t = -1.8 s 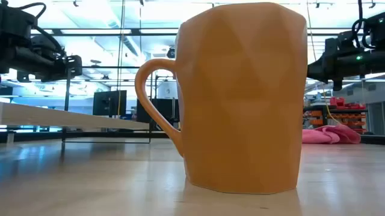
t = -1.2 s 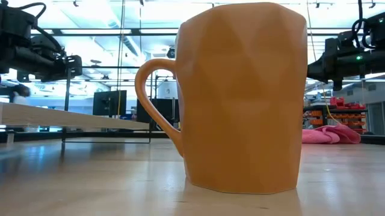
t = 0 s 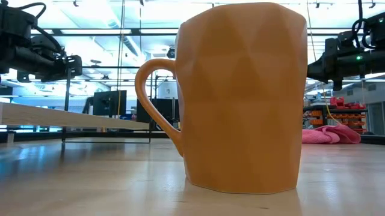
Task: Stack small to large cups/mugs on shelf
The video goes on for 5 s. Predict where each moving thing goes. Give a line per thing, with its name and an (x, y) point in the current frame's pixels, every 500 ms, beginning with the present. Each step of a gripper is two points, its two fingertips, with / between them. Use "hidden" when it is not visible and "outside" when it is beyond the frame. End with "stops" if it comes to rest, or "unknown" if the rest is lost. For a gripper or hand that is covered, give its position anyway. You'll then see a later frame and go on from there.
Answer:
left gripper: (79, 71)/(70, 72) (79, 71)/(70, 72) (79, 71)/(70, 72) (79, 73)/(73, 77) (72, 32)/(65, 36) (67, 7)/(60, 12) outside outside outside outside outside
right gripper: (296, 72)/(302, 73) (296, 72)/(302, 73) (296, 72)/(302, 73) (295, 71)/(300, 74) (305, 37)/(307, 42) (310, 16)/(312, 23) outside outside outside outside outside

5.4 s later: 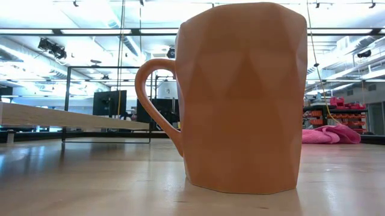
light pink mug: hidden hidden hidden hidden hidden hidden hidden hidden (358, 33) (289, 25) hidden
left gripper: outside outside (82, 20)/(73, 22) (83, 20)/(75, 21) (85, 20)/(76, 21) (85, 20)/(77, 21) (85, 20)/(77, 21) (87, 22)/(78, 23) (100, 36)/(92, 38) (133, 49)/(127, 55) (142, 47)/(137, 51)
right gripper: outside outside outside outside outside outside outside outside outside (274, 29)/(278, 34) (216, 66)/(221, 70)

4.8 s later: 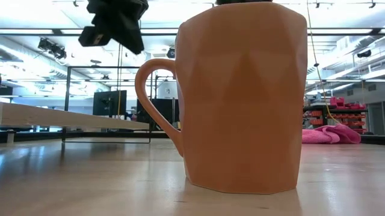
light pink mug: hidden (179, 93) (178, 102) (177, 112) (177, 119) (176, 121) (176, 121) (176, 121) (193, 121) stops
left gripper: (143, 50)/(138, 54) (141, 43)/(136, 46) (141, 43)/(136, 46) (141, 44)/(136, 47) (145, 46)/(139, 50) (154, 52)/(148, 58) (168, 67)/(161, 72) (164, 93)/(155, 98) (175, 101)/(168, 106) (190, 93)/(181, 99) (192, 92)/(183, 98)
right gripper: (232, 57)/(236, 61) (194, 79)/(199, 83) (194, 89)/(199, 92) (194, 99)/(199, 102) (193, 99)/(201, 102) (192, 84)/(206, 88) (238, 54)/(248, 58) outside outside (274, 75)/(280, 78) (245, 99)/(250, 102)

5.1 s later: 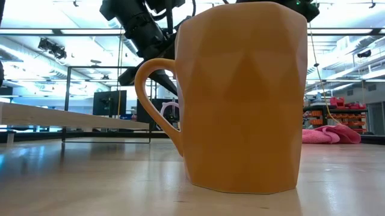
light pink mug: (194, 121) (194, 121) (186, 121) (182, 120) (179, 121) (177, 120) (175, 88) (172, 36) (128, 13) (90, 52) (90, 72)
left gripper: (191, 92)/(182, 98) (183, 96)/(174, 101) (182, 98)/(173, 104) (176, 101)/(168, 106) (172, 103)/(166, 109) (171, 106)/(166, 112) (171, 78)/(164, 85) (169, 26)/(162, 33) (131, 0)/(124, 5) (94, 39)/(86, 43) (87, 60)/(80, 62)
right gripper: (238, 105)/(243, 108) (226, 114)/(230, 117) (217, 114)/(221, 117) (214, 114)/(218, 117) (212, 114)/(216, 117) (211, 114)/(215, 117) (221, 101)/(225, 104) (237, 79)/(242, 82) (274, 39)/(279, 42) (284, 34)/(289, 37) (283, 37)/(288, 40)

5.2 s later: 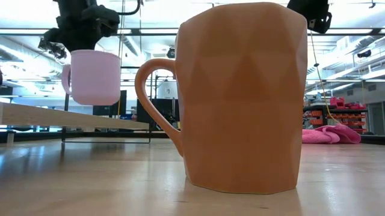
light pink mug: (94, 78) (90, 85) (87, 89) stops
left gripper: (88, 67)/(81, 68) (84, 74)/(78, 75) (82, 78)/(75, 79) (82, 80)/(76, 81) (84, 81)/(77, 82) (85, 80)/(76, 82) (92, 67)/(82, 70) outside outside outside outside
right gripper: (282, 39)/(287, 42) (282, 40)/(287, 43) (282, 41)/(287, 44) (284, 39)/(289, 42) (285, 35)/(290, 38) (284, 35)/(289, 38) (283, 35)/(289, 38) (286, 41)/(292, 44) (291, 51)/(298, 53) (297, 61)/(304, 63) (330, 68)/(326, 65)

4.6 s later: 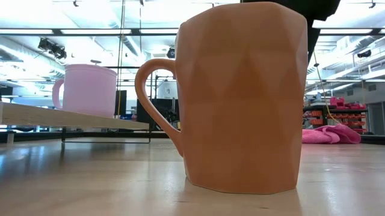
orange faceted mug: (232, 99) (232, 99) (232, 99) (188, 101) (168, 103) (153, 104) (148, 105) (143, 105) (143, 105) (142, 105) (137, 106)
left gripper: outside outside outside outside outside outside outside (125, 46)/(114, 48) (131, 33)/(122, 38) (122, 31)/(117, 37) (98, 48)/(93, 53)
right gripper: (298, 63)/(306, 65) (338, 69)/(331, 65) (326, 131)/(320, 123) (257, 104)/(254, 124) (260, 94)/(270, 108) (253, 84)/(266, 96) (228, 75)/(235, 93) (204, 65)/(203, 89) (232, 49)/(226, 81) (209, 48)/(206, 76) (196, 59)/(196, 81)

